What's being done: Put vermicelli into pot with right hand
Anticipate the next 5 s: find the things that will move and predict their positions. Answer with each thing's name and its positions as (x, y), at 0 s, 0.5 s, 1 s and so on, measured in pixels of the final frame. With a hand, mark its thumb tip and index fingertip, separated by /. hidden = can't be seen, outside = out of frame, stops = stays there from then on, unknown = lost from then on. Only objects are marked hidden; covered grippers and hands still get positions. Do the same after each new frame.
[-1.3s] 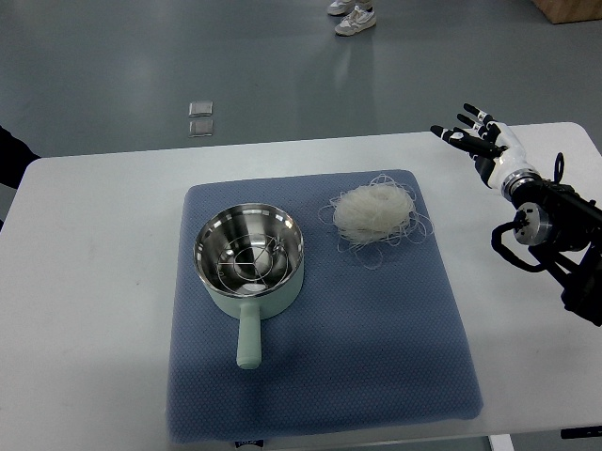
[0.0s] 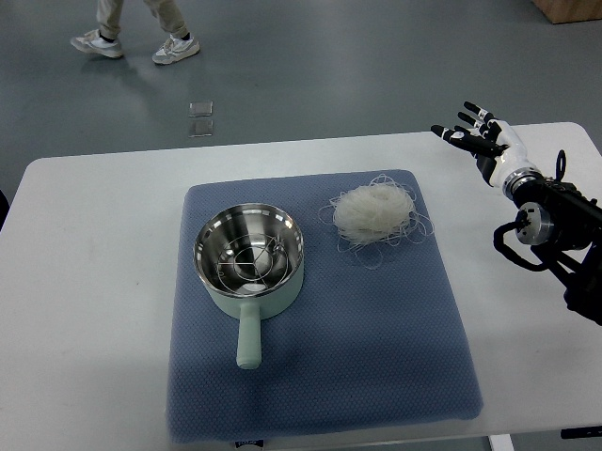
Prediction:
white vermicelli bundle: (374, 213) (374, 213) (374, 213) (374, 213) (372, 211) (370, 209) (334, 201) (277, 189) (249, 216) (256, 234) (261, 249)
white and black robot hand: (432, 129)/(465, 104) (414, 130)/(440, 93) (402, 172)/(392, 121) (393, 203)/(359, 149) (387, 205)/(360, 162) (380, 208)/(360, 175) (343, 199)/(326, 168) (288, 184)/(270, 149) (260, 205)/(243, 166) (318, 162)/(309, 107) (370, 129)/(373, 68)

